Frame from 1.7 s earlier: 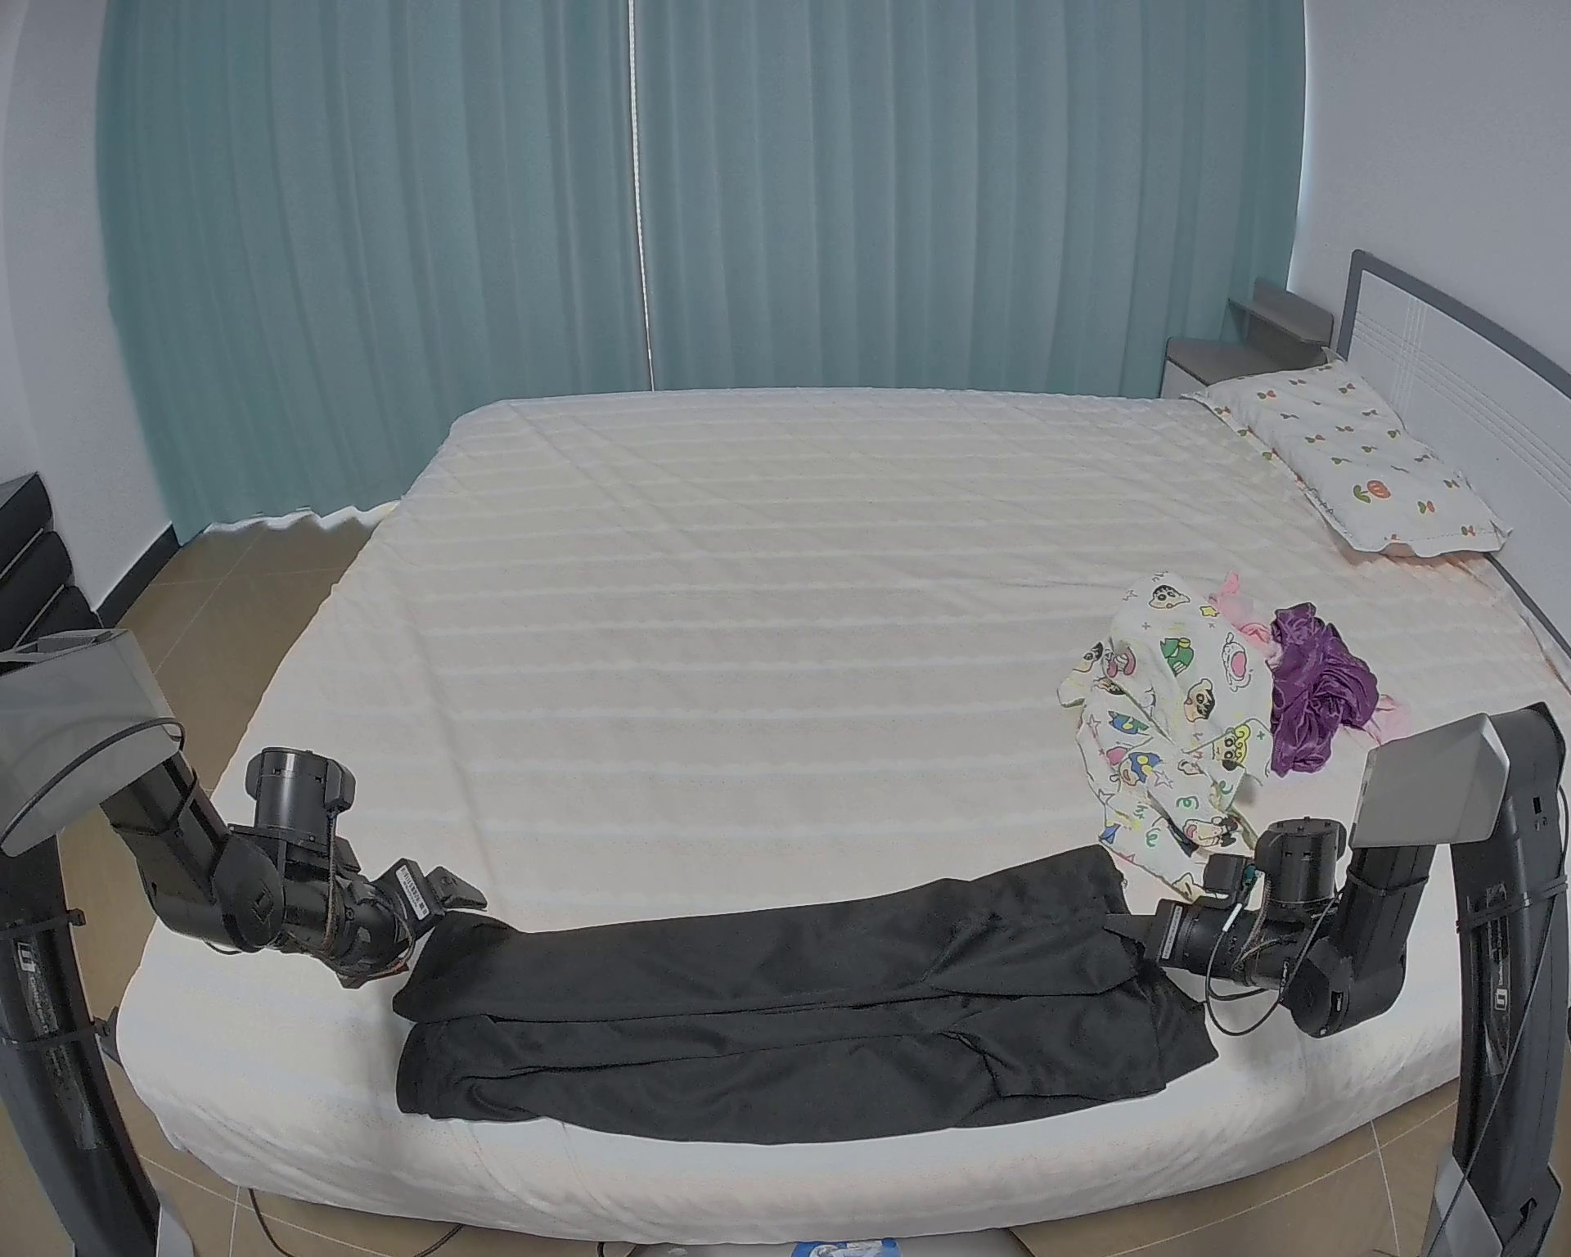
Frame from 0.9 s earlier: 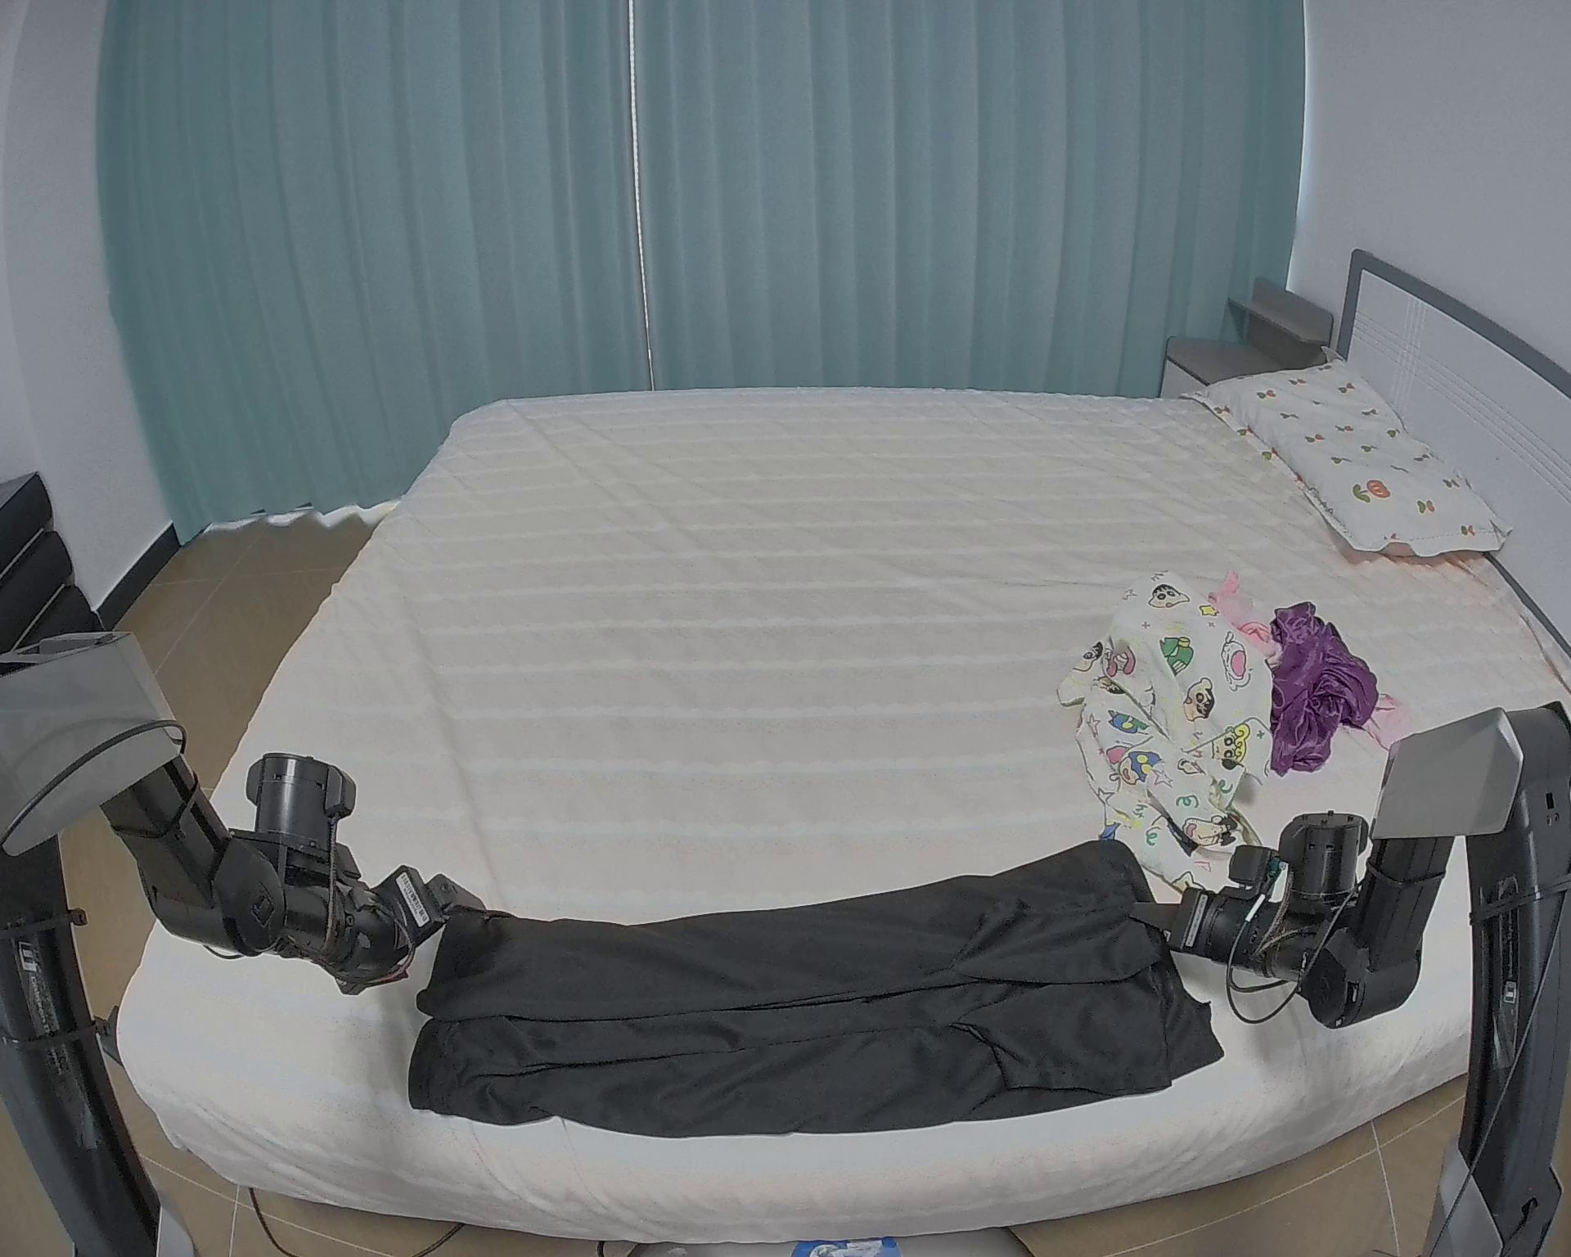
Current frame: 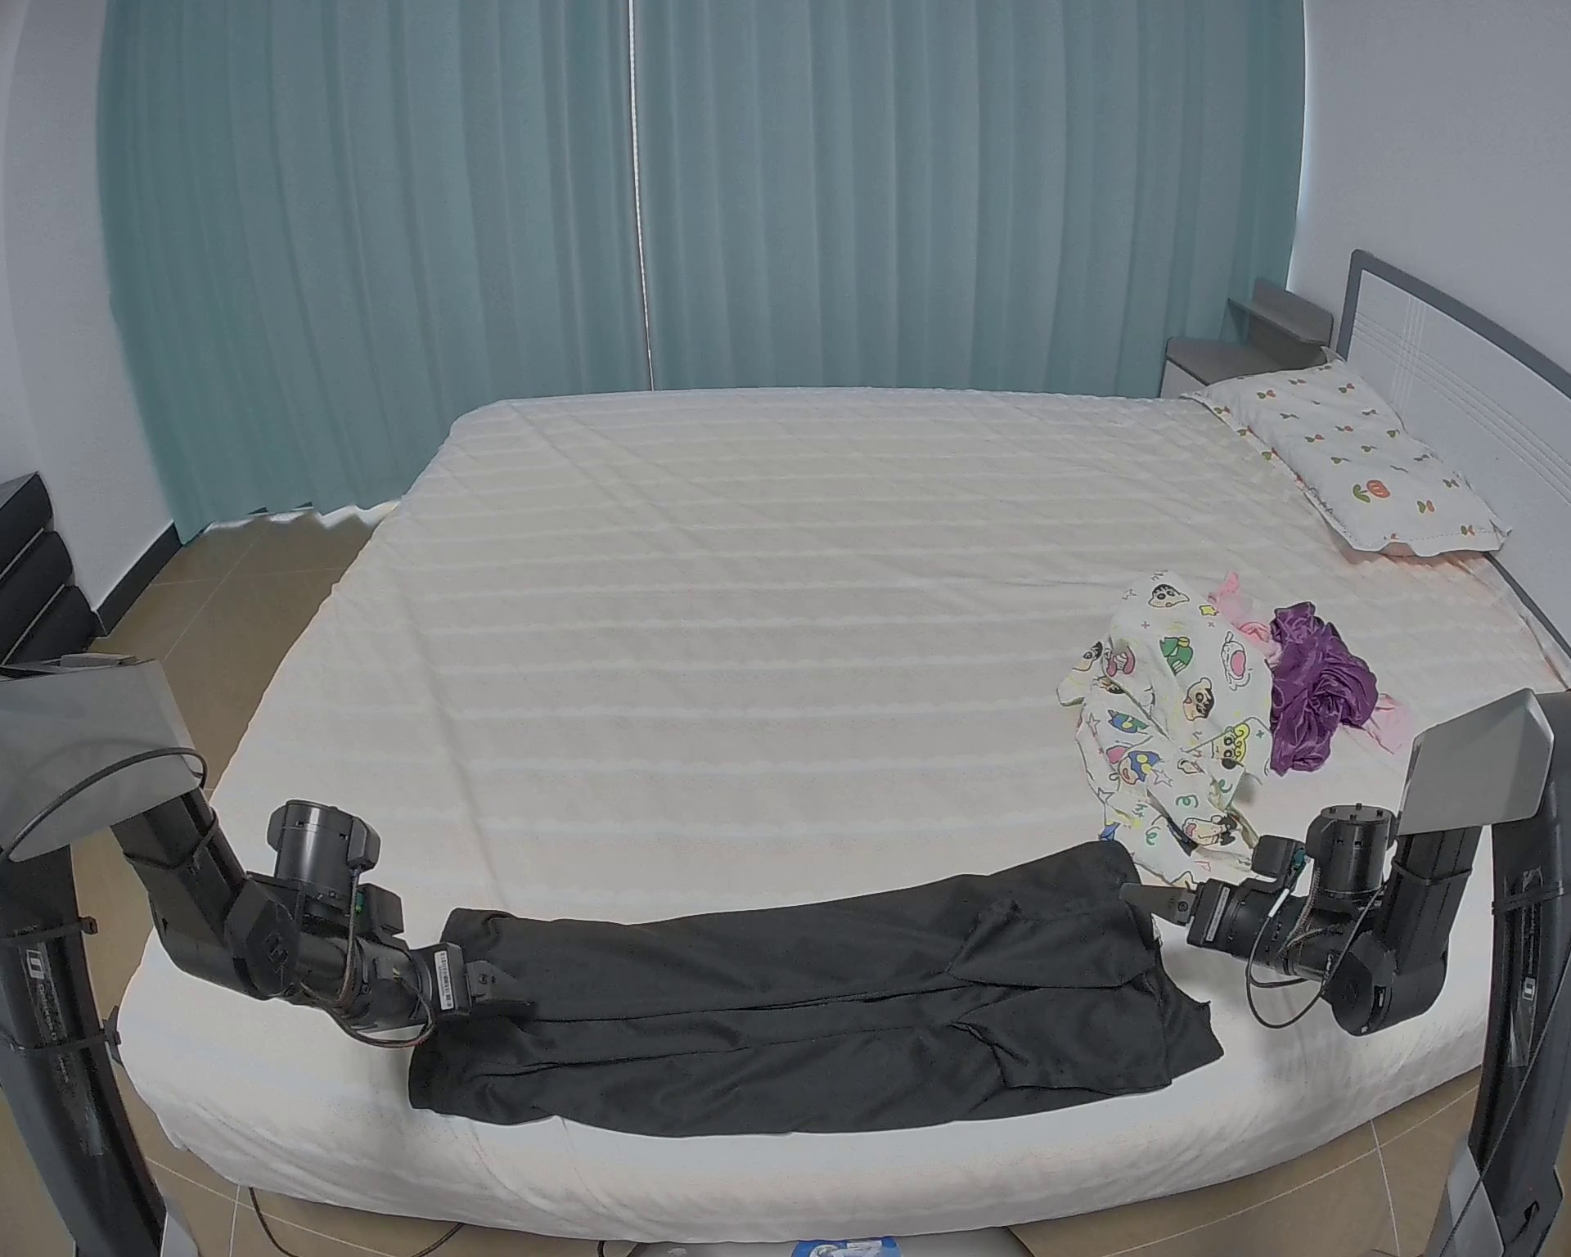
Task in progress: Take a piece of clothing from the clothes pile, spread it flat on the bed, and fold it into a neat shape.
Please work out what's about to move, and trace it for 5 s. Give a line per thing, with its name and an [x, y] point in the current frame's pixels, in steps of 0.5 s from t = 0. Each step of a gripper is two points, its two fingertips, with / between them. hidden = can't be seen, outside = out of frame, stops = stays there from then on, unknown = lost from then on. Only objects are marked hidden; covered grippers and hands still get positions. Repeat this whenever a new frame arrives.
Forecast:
black trousers: [830, 1002] [830, 1002] [830, 1002] [830, 1002] [830, 985] [830, 961] [827, 956] [777, 956] [732, 957] [692, 963] [653, 970]
robot's left gripper: [433, 1008]/[525, 991] [434, 996]/[528, 987] [482, 1012]/[497, 1011] [486, 1006]/[494, 1005] [488, 992]/[495, 991] [490, 979]/[498, 976] [507, 954]/[514, 951] [525, 935]/[534, 933] [639, 907]/[648, 905] [732, 910]/[742, 907] [713, 932]/[814, 892]

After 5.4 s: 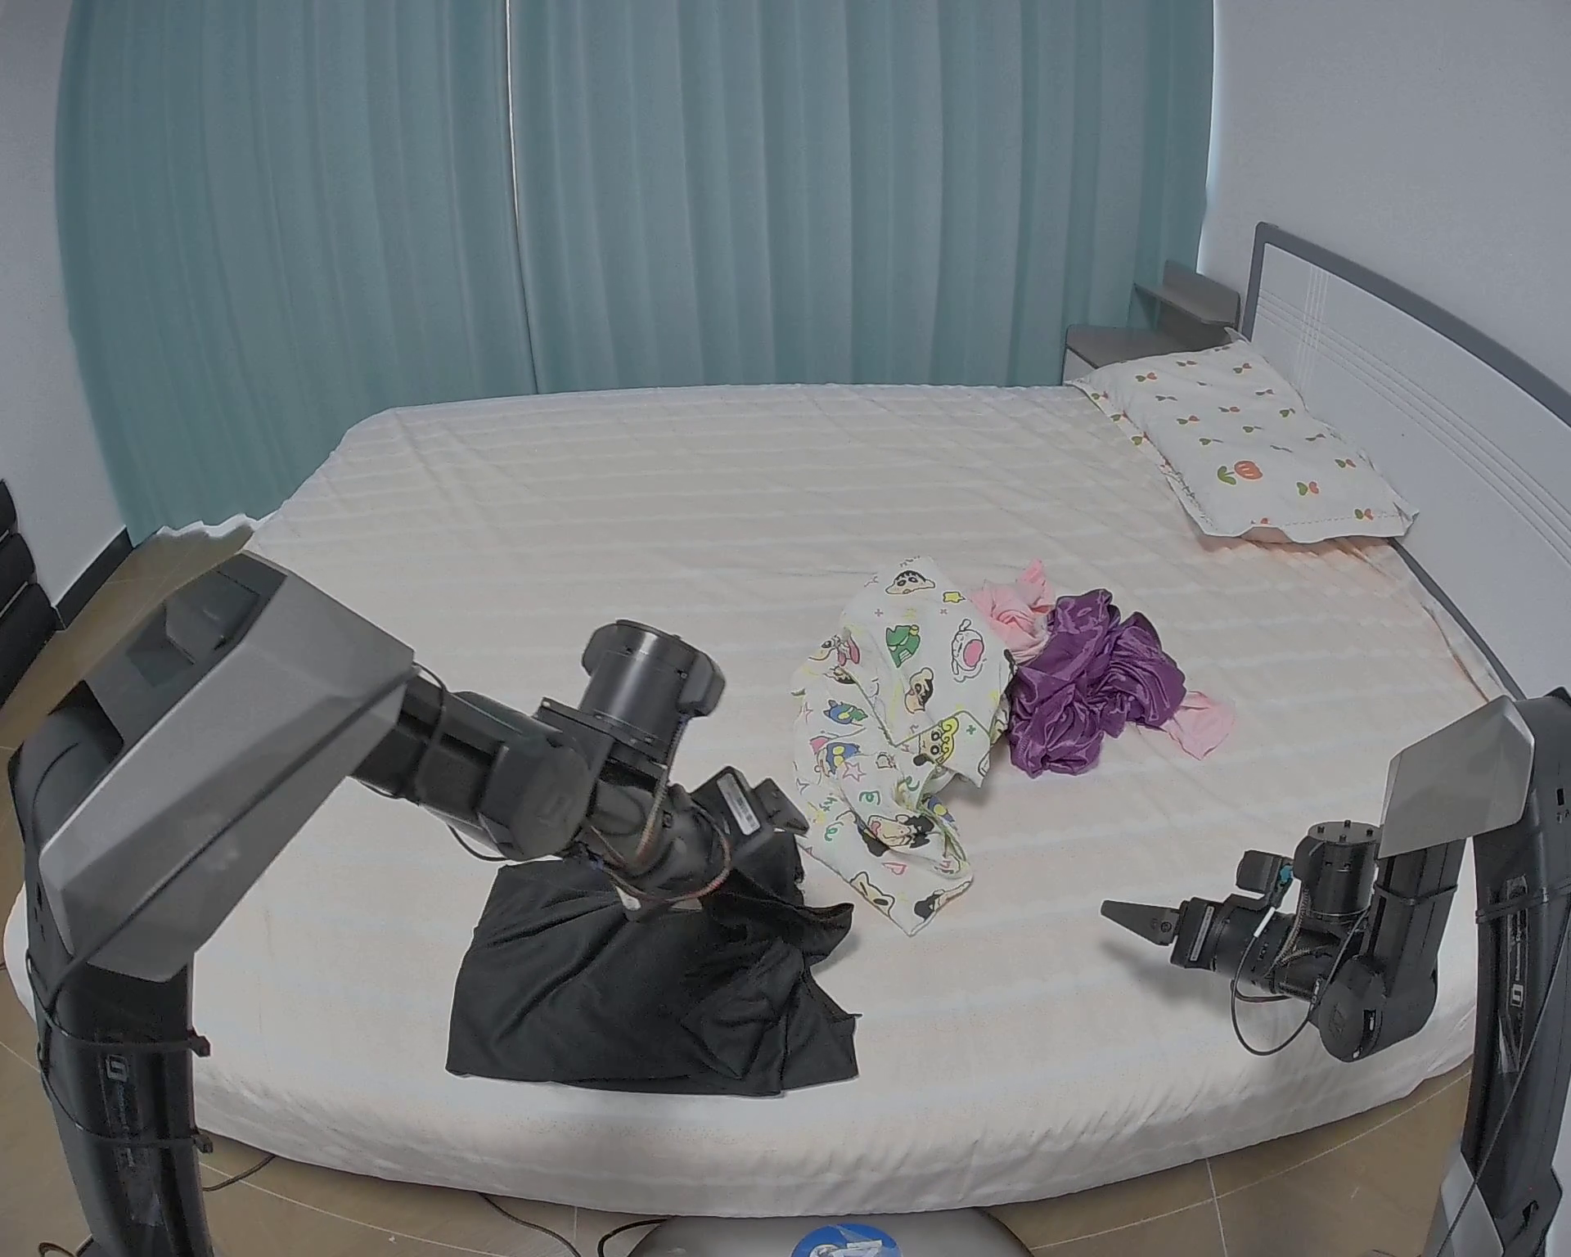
black trousers: [653, 970] [653, 970] [723, 970] [824, 970] [892, 977] [906, 982] [904, 991] [900, 1007] [897, 1023] stops
robot's left gripper: [678, 894]/[778, 819] [550, 919]/[626, 828] [504, 915]/[565, 819] [490, 916]/[551, 823] stops
robot's right gripper: [1108, 901]/[1166, 910] [1106, 904]/[1164, 913] [1059, 869]/[1132, 884] [959, 880]/[1053, 889] [941, 942]/[1047, 940] [984, 996]/[1092, 973] [1081, 1006]/[1183, 973] [1115, 984]/[1213, 955] [1055, 967]/[1150, 956] [1050, 982]/[1144, 964] [1049, 999]/[1143, 979]

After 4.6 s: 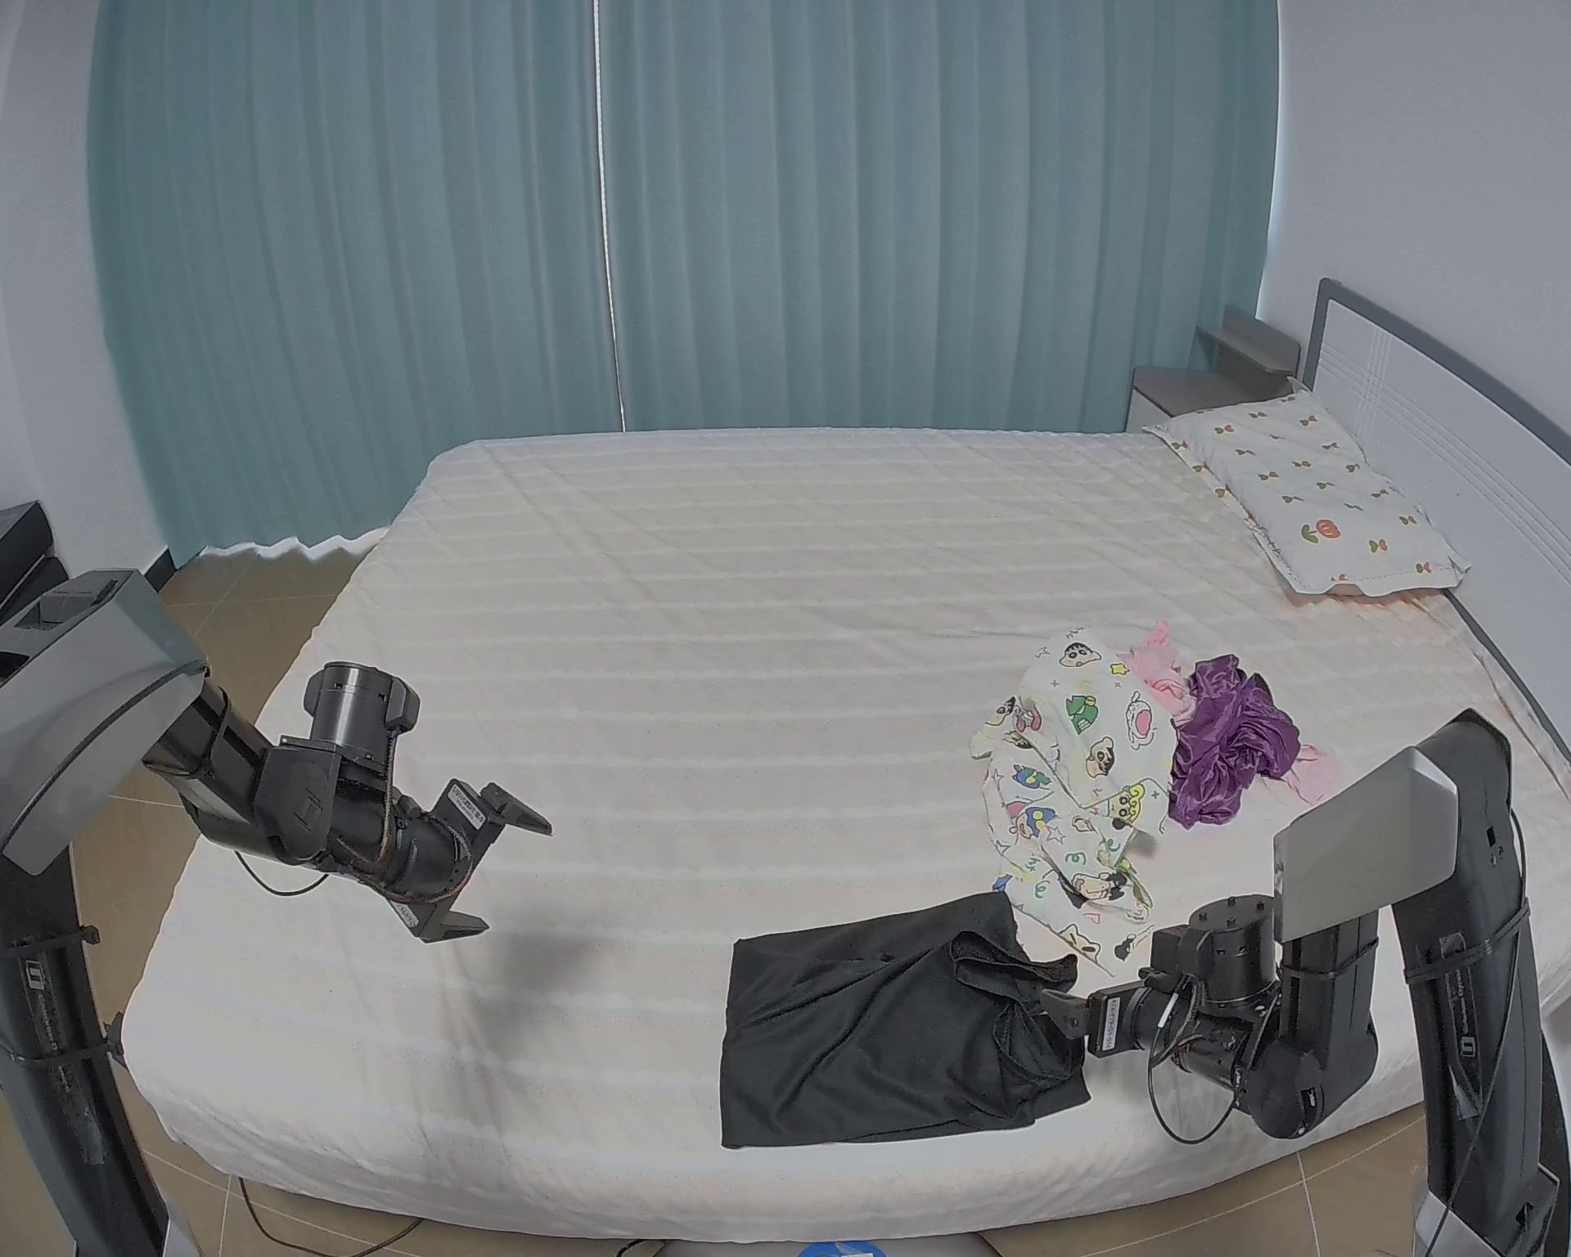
black trousers: [896, 1026] [897, 1020] [897, 1014] [898, 1008] [898, 1002] stops
robot's right gripper: [1049, 990]/[1143, 971] [1049, 1000]/[1142, 980] [1044, 1003]/[1138, 981] [1044, 1005]/[1138, 981] [1045, 1004]/[1139, 980] [1046, 1005]/[1141, 980] [1056, 966]/[1154, 943] [981, 900]/[1082, 889] [955, 915]/[1055, 898] [1050, 856]/[1142, 850] [1059, 840]/[1146, 847]

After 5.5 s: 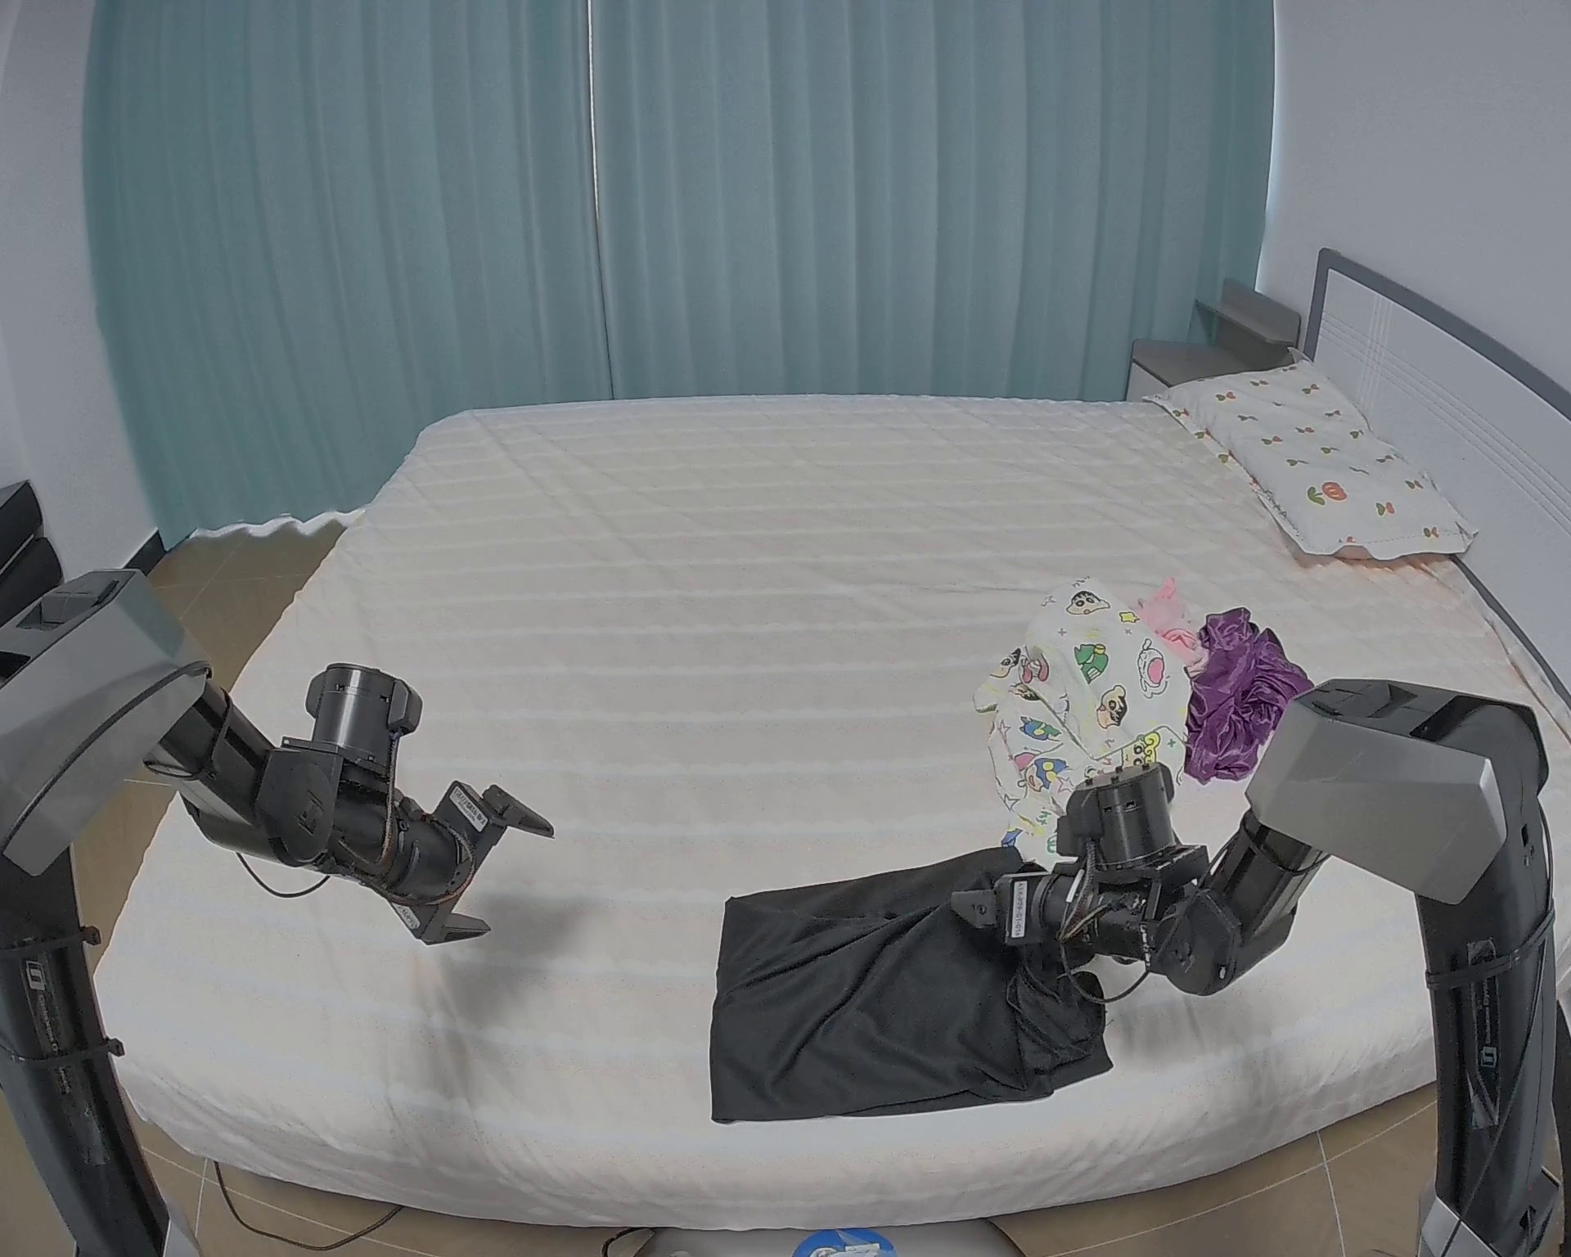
robot's right gripper: [965, 901]/[1061, 894] [1041, 892]/[1132, 884] [1098, 853]/[1183, 861] [1021, 969]/[1109, 954] [1057, 1013]/[1146, 991] [1119, 1031]/[1210, 998] [1110, 985]/[1200, 966] [1034, 873]/[1115, 895] [1002, 856]/[1078, 887] [1048, 865]/[1052, 867] [1078, 843]/[1082, 845]

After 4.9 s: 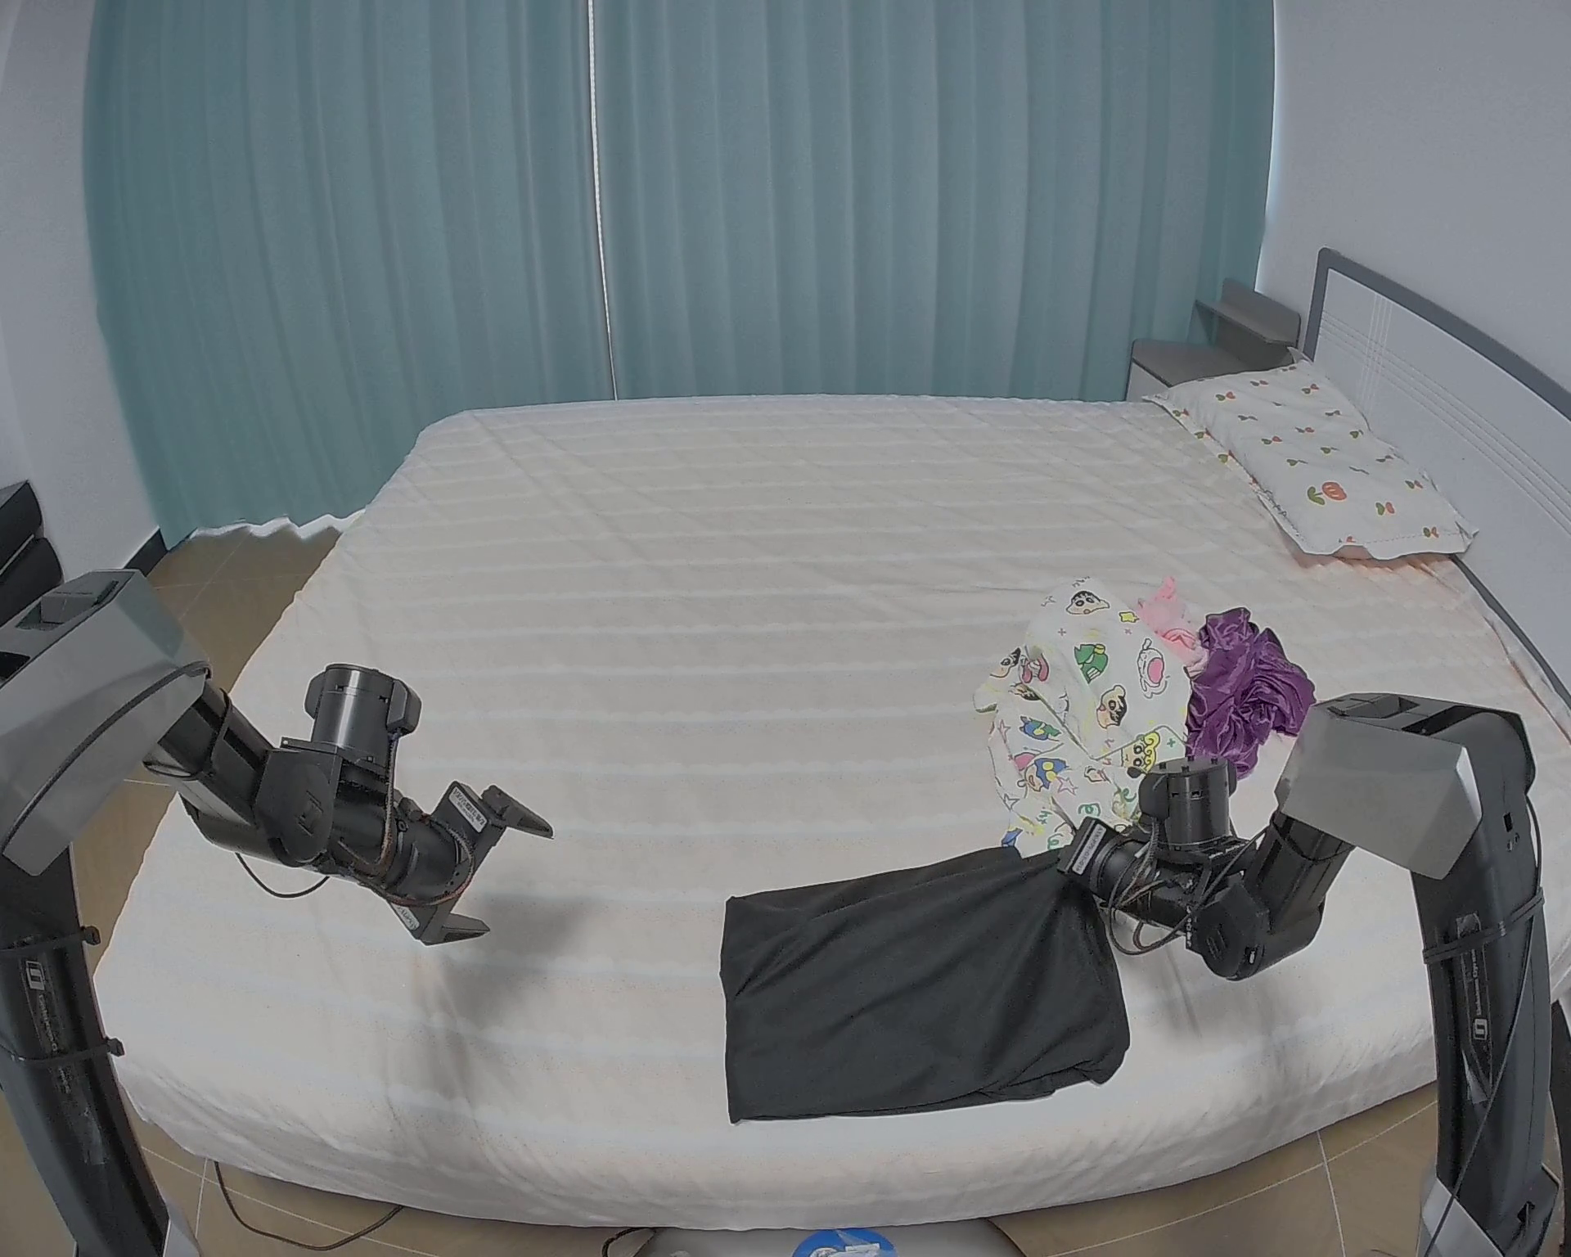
black trousers: [923, 989] [925, 987] [925, 987] [925, 987] [925, 987] [926, 987] [929, 989] [922, 990] [894, 992] [799, 996] [773, 1007]
robot's left gripper: [489, 924]/[550, 832] [489, 925]/[551, 833] [489, 924]/[551, 832] [489, 923]/[551, 831] [491, 922]/[552, 831] [491, 922]/[552, 830] [491, 925]/[552, 833] [492, 922]/[553, 830] [494, 921]/[557, 830] [492, 977]/[578, 915] [521, 977]/[623, 964]
robot's right gripper: [1073, 842]/[1077, 845] [1076, 847]/[1080, 849] [1043, 835]/[1117, 883] [1070, 953]/[1145, 975] [1109, 996]/[1113, 997] [1122, 1011]/[1126, 1012] [1120, 1014]/[1156, 1019] [1096, 964]/[1160, 997] [1098, 964]/[1162, 997] [1096, 962]/[1160, 992] [1093, 978]/[1158, 1003]

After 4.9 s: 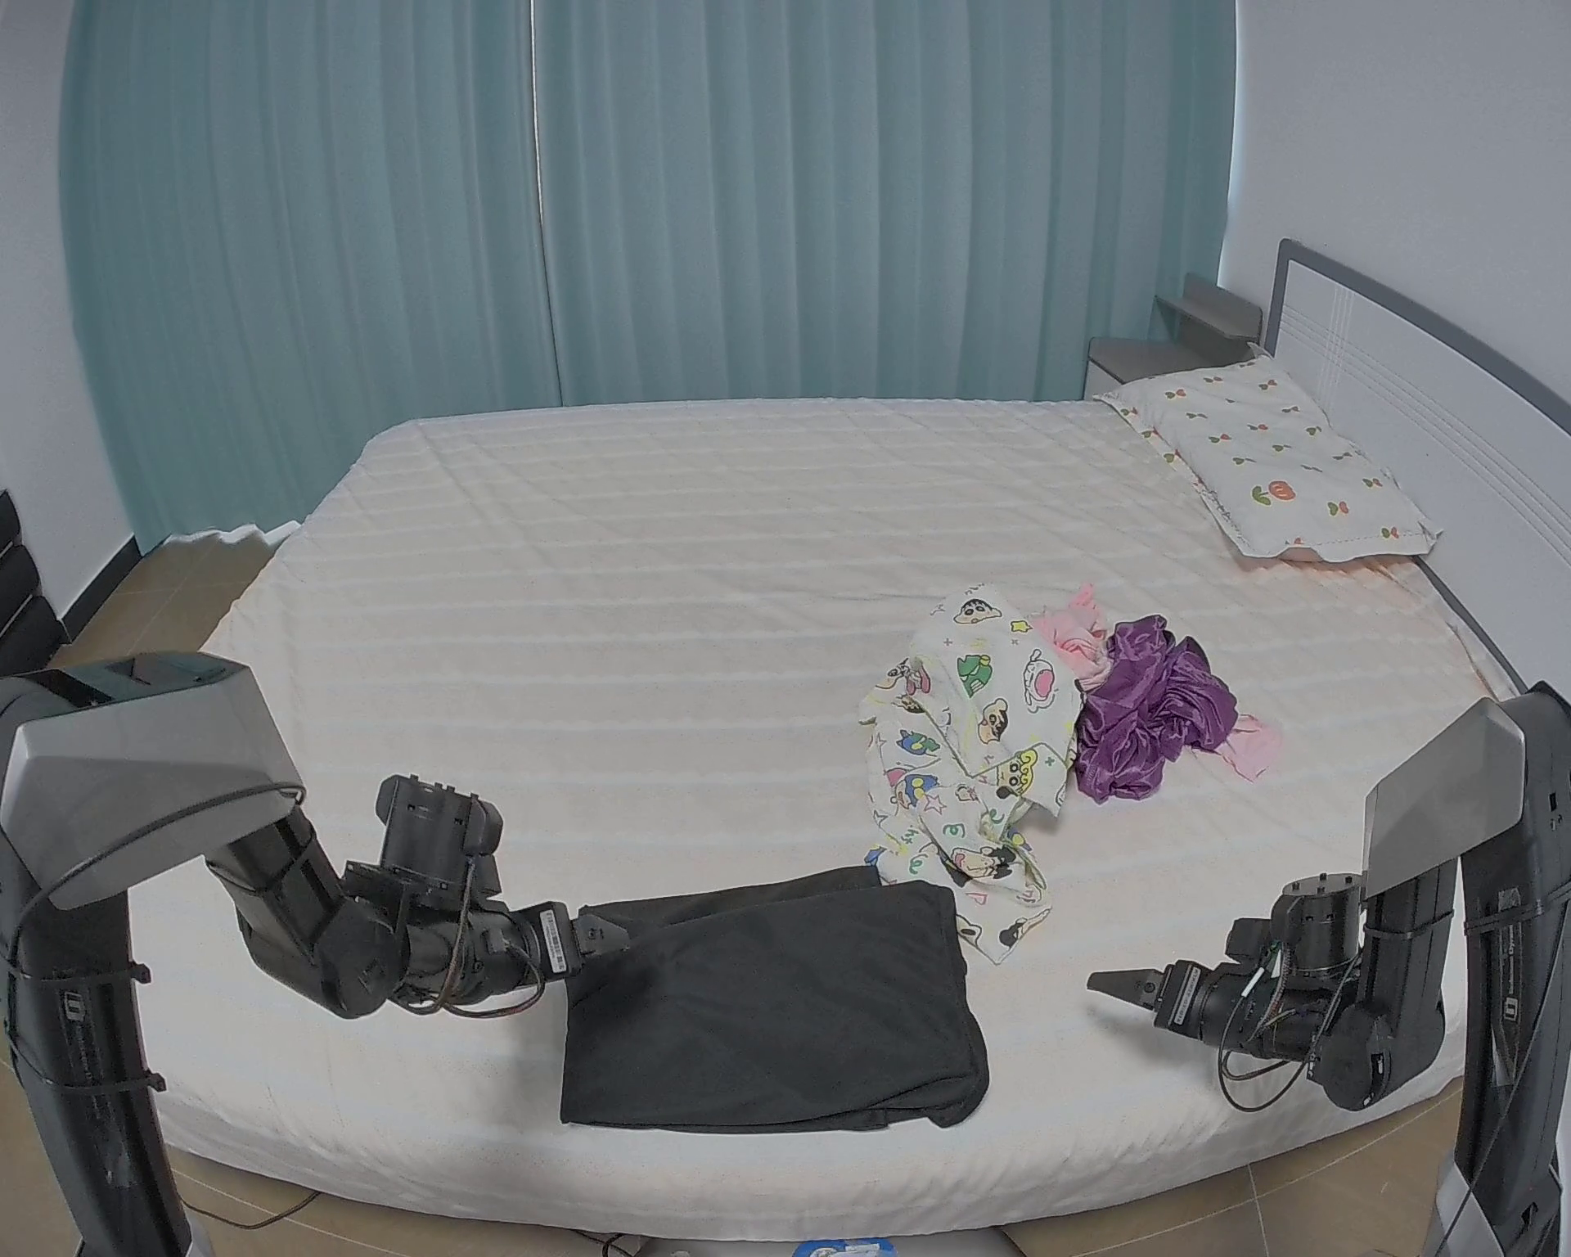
black trousers: [773, 1007] [773, 1007] [773, 1007] [772, 1007] [772, 1007] [780, 1010] [780, 1011] [775, 1009] [773, 1003] [773, 991] [771, 972]
robot's left gripper: [520, 967]/[621, 947] [547, 1002]/[651, 998] [565, 1002]/[672, 1002] [615, 1000]/[630, 999] [622, 989]/[630, 988] [601, 990]/[609, 988] [592, 998]/[600, 996] [592, 1000]/[600, 998] [593, 999]/[600, 997] [592, 1001]/[599, 999] [587, 983]/[594, 981]

